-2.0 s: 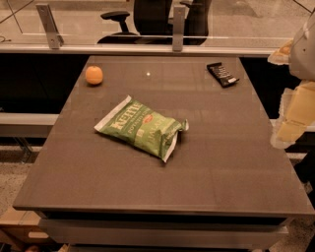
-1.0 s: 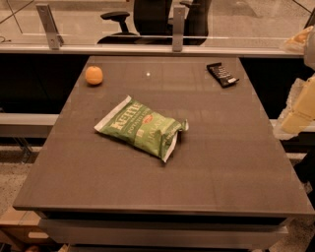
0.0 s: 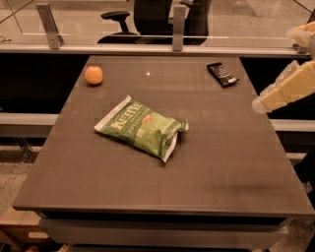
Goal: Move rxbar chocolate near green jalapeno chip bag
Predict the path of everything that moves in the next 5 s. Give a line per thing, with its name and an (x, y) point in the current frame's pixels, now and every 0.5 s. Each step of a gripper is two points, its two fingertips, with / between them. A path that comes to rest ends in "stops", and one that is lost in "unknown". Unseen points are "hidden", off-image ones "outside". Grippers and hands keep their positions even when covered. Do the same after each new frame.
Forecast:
robot gripper with yellow fingers: (254, 106)/(288, 33) (245, 105)/(285, 38) (235, 103)/(283, 42) (225, 99)/(280, 46) (216, 92)/(275, 50) (209, 86)/(270, 55) (205, 85)/(262, 61) (202, 86)/(258, 66) (201, 86)/(256, 67) (204, 84)/(259, 66) (207, 82)/(261, 64)

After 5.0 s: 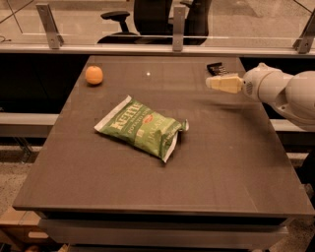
black rxbar chocolate bar: (222, 75) (222, 75) (222, 75) (222, 75) (222, 75) (221, 75) (220, 75) (219, 74) (218, 73) (219, 71) (221, 66)
robot gripper with yellow fingers: (207, 82)/(261, 64) (208, 78)/(261, 58) (204, 78)/(255, 59) (200, 79)/(251, 61) (199, 81)/(249, 64) (201, 81)/(244, 68) (208, 78)/(235, 71) (212, 77)/(227, 72) (211, 77)/(226, 72) (212, 75)/(226, 70) (215, 70)/(229, 63)

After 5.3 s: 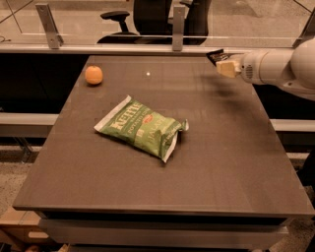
black rxbar chocolate bar: (223, 62) (221, 59) (218, 61) (222, 70) (225, 82) (230, 97) (232, 111) (232, 124) (227, 134) (219, 141) (212, 148)
robot gripper with yellow fingers: (217, 66)/(231, 59) (215, 63)/(230, 55) (213, 65)/(228, 55) (216, 75)/(231, 64) (219, 88)/(234, 76) (223, 103)/(240, 91) (225, 118)/(242, 104) (226, 132)/(242, 117) (221, 142)/(236, 125) (214, 149)/(227, 131) (207, 156)/(219, 137)

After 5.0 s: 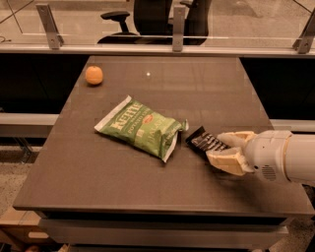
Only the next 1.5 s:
black rxbar chocolate bar: (212, 148) (209, 149) (206, 151) (204, 152)
robot gripper with yellow fingers: (207, 156)/(219, 137) (205, 157)/(216, 139) (203, 159)/(213, 141) (201, 160)/(211, 142)

